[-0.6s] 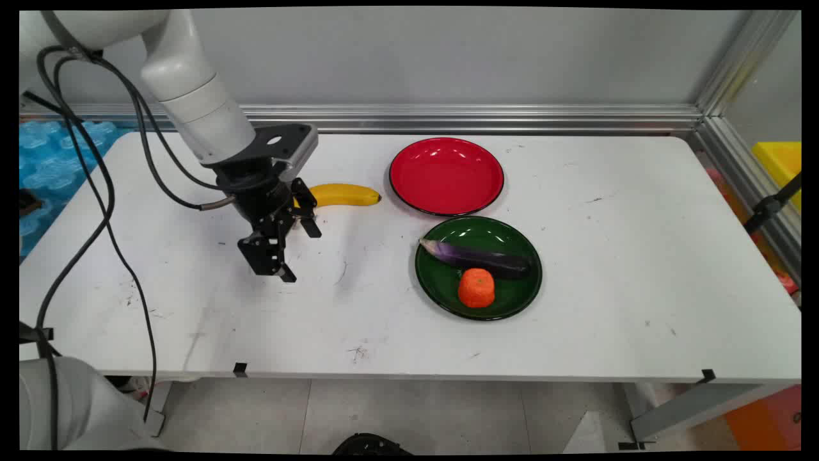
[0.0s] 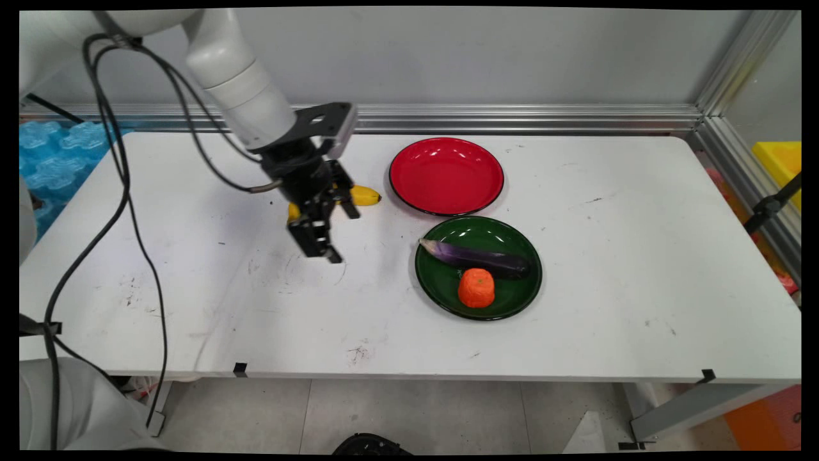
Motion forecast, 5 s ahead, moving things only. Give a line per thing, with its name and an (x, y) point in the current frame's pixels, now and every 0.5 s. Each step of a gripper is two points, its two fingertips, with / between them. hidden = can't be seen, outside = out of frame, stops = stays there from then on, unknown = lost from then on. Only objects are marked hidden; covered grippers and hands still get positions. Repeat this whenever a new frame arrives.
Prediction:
black robot gripper: (337, 261)/(354, 215) (380, 255)/(394, 209) (423, 249)/(433, 202) (464, 243)/(470, 196) (475, 242)/(481, 196) (472, 243)/(479, 198) (457, 255)/(467, 211) (447, 263)/(458, 225) (449, 264)/(458, 237) (451, 264)/(458, 246) (452, 261)/(457, 248)

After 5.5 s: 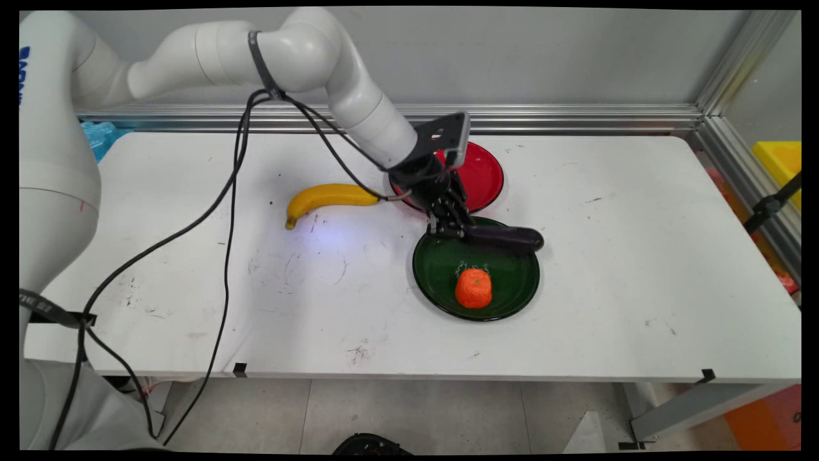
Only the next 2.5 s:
purple eggplant: (489, 236) (483, 201) (472, 177) (463, 167) (454, 167) (446, 168)
black robot gripper: (462, 237)/(467, 224) (458, 203)/(463, 190) (450, 179)/(455, 167) (443, 168)/(449, 156) (434, 167)/(441, 155) (425, 167)/(432, 154)

